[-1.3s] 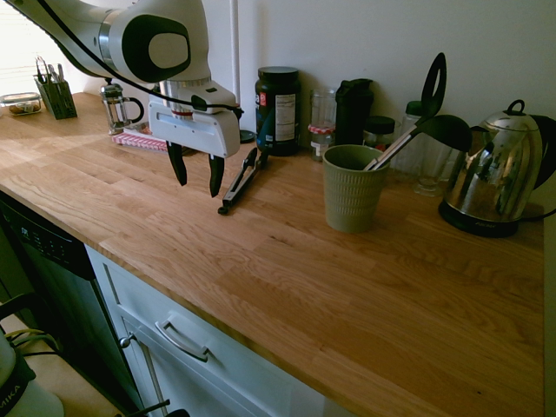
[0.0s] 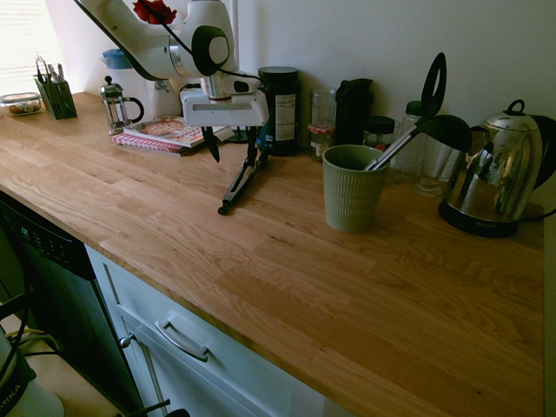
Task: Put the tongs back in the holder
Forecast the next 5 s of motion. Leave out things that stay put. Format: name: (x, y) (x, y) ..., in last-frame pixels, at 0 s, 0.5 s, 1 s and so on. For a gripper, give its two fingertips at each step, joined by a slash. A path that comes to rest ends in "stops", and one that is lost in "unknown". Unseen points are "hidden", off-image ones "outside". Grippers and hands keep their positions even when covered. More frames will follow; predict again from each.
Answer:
black and steel tongs: (244, 178) (244, 178) (244, 178) (240, 178) (242, 166) (261, 135) (279, 97) (300, 52) (342, 55) (350, 93) (355, 131)
robot gripper: (218, 162)/(251, 163) (223, 167)/(255, 167) (227, 171)/(259, 170) (232, 171)/(248, 170) (239, 156)/(247, 157) (254, 122)/(261, 123) (267, 83)/(274, 84) (284, 37)/(291, 38) (325, 32)/(332, 33) (335, 76)/(343, 78) (342, 111)/(350, 113)

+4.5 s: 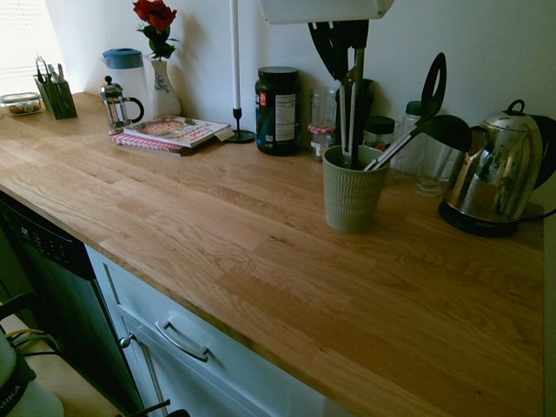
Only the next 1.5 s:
black and steel tongs: (351, 96) (355, 133) (358, 144) (349, 137)
robot gripper: (336, 79)/(344, 81) (343, 113)/(351, 116) (343, 121)/(357, 125) (318, 81)/(342, 84)

